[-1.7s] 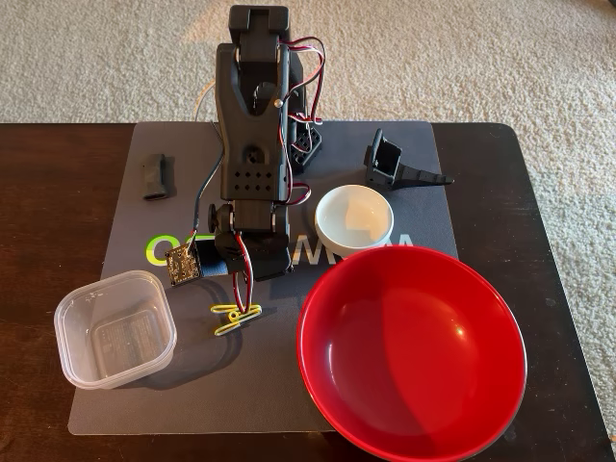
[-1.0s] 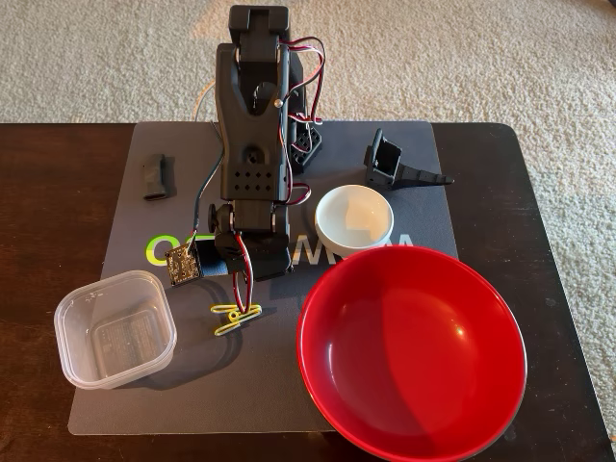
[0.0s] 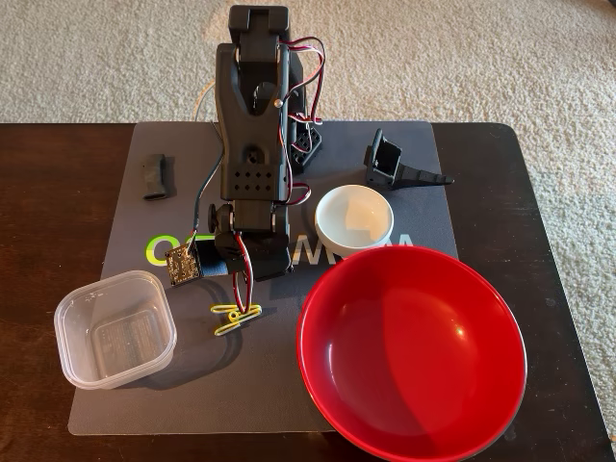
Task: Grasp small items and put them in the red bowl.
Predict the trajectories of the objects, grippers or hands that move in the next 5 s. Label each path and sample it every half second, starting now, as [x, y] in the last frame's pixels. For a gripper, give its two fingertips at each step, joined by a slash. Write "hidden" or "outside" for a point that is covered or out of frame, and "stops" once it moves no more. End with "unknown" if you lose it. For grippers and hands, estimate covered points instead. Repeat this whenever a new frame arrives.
small white bowl: [354, 221] [354, 221] [354, 221] [354, 221] [354, 221] [352, 217] [348, 210] [344, 203] [371, 255] [404, 322] [416, 357]
clear plastic container: [115, 330] [107, 333] [99, 336] stops
black robot gripper: [258, 269]/[262, 277] [235, 250]/[242, 261] [212, 230]/[222, 245] [219, 214]/[232, 228] [273, 199]/[309, 203] [301, 193]/[344, 192] [301, 195]/[328, 196] [301, 196]/[313, 199] [328, 244]/[336, 248] [362, 303]/[369, 308] [374, 326]/[405, 344]

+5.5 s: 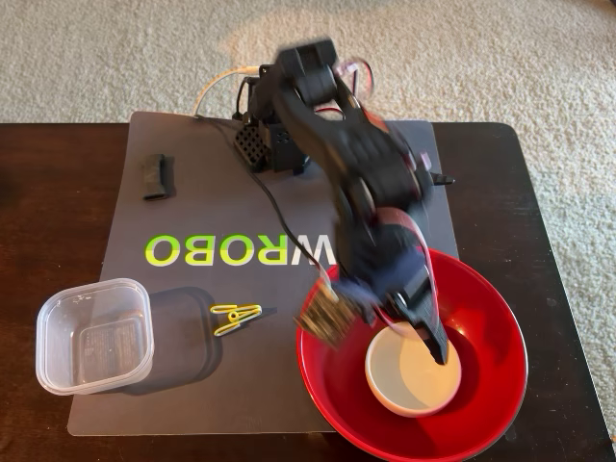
clear plastic container: [95, 337] [96, 330] [96, 323] [90, 299] [224, 284] [374, 303] [428, 334] [419, 344] [423, 353] stops
yellow wire clip: [235, 318] [235, 318] [235, 318] [235, 318] [235, 318] [235, 318] [235, 318] [235, 318] [235, 318] [235, 318] [222, 301]
black robot gripper: [371, 326]/[444, 365] [270, 303]/[314, 334] [163, 281]/[172, 303] [112, 260]/[114, 269] [208, 238]/[213, 245] [328, 260]/[336, 267] [376, 289]/[402, 300] [369, 287]/[444, 309] [267, 253]/[317, 290] [228, 274]/[247, 314] [224, 278]/[234, 307]

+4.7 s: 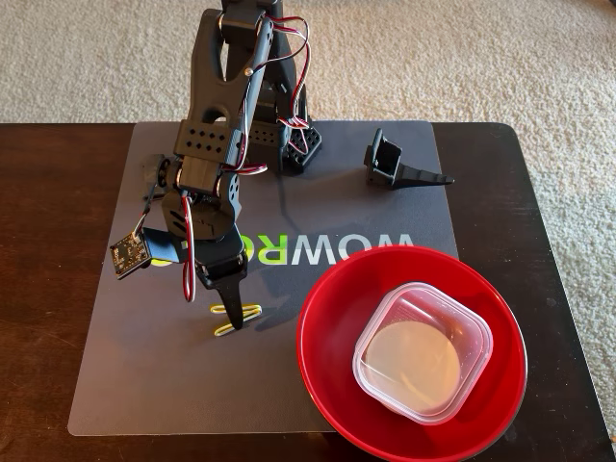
clear plastic container: [423, 353] [423, 353] [423, 353] [421, 336] [420, 314] [438, 307] stops
yellow wire clip: [235, 318] [213, 289] [191, 261] [293, 290] [426, 333] [444, 326] stops
black pointed plastic part: [397, 166] [397, 166] [397, 166] [397, 166] [397, 166] [397, 166] [397, 166] [384, 169] [373, 184] [398, 189] [447, 234]
black robot gripper: [228, 294]/[239, 329] [222, 268]/[230, 292] [216, 243]/[222, 256] [304, 274]/[328, 289] [417, 319]/[463, 340] [397, 200]/[476, 182] [350, 172]/[400, 156] [350, 187]/[369, 179] [343, 200]/[354, 195] [357, 197]/[366, 194] [400, 244]/[410, 242]

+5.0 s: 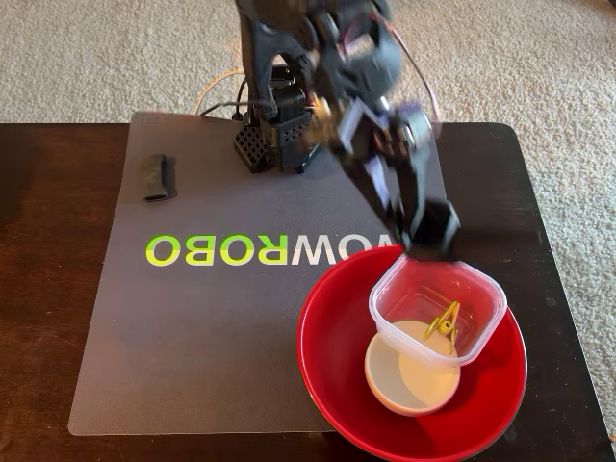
clear plastic container: [438, 307] [445, 320] [436, 311] stops
black pointed plastic part: [447, 234] [438, 311] [438, 288] stops
dark rubber sleeve: [155, 177] [155, 177] [155, 177] [155, 177] [155, 177] [162, 179] [171, 181] [177, 181] [175, 180] [184, 217] [307, 311]
black robot gripper: [400, 244]/[410, 242] [389, 317]/[398, 320] [321, 237]/[383, 248] [224, 186]/[229, 207] [161, 158]/[132, 183] [164, 159]/[143, 180] [171, 161]/[156, 182] [176, 167]/[162, 188] [177, 174]/[172, 189] [184, 212]/[181, 227] [307, 305]/[317, 319]

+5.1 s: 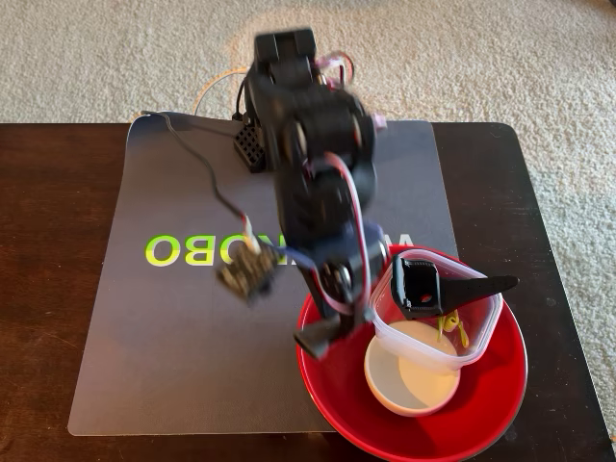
clear plastic container: [436, 311] [436, 311] [436, 311] [436, 311] [436, 311] [436, 311] [436, 311] [438, 312] [446, 319] [451, 322] [451, 322]
yellow wire clip: [452, 326] [452, 326] [452, 326] [452, 326] [452, 326] [452, 326] [452, 326] [453, 329] [455, 345] [456, 354] [456, 354]
black pointed plastic part: [438, 288] [438, 288] [438, 288] [438, 288] [438, 288] [438, 288] [438, 288] [440, 291] [451, 305] [457, 314] [457, 314]
dark rubber sleeve: [332, 330] [331, 350] [296, 301] [254, 329] [237, 341] [235, 338] [235, 322] [260, 302] [341, 352] [390, 381] [390, 381]
black robot gripper: [331, 323]/[345, 337] [327, 339]/[344, 355] [286, 283]/[296, 313] [221, 273]/[229, 305] [213, 301]/[221, 331] [224, 325]/[231, 354] [226, 317]/[231, 336] [247, 294]/[258, 311] [320, 337]/[360, 361] [332, 339]/[377, 367] [254, 283]/[266, 307]

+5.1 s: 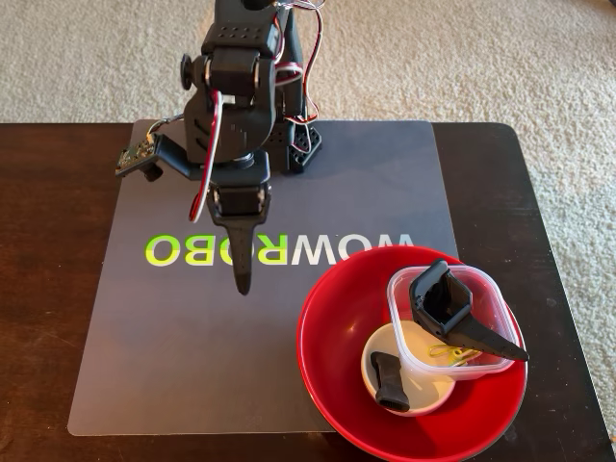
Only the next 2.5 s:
black robot gripper: [239, 271]/[244, 295] [259, 284]/[266, 309] [266, 288]/[269, 314] [272, 285]/[270, 311] [280, 274]/[283, 291] [270, 280]/[270, 287]

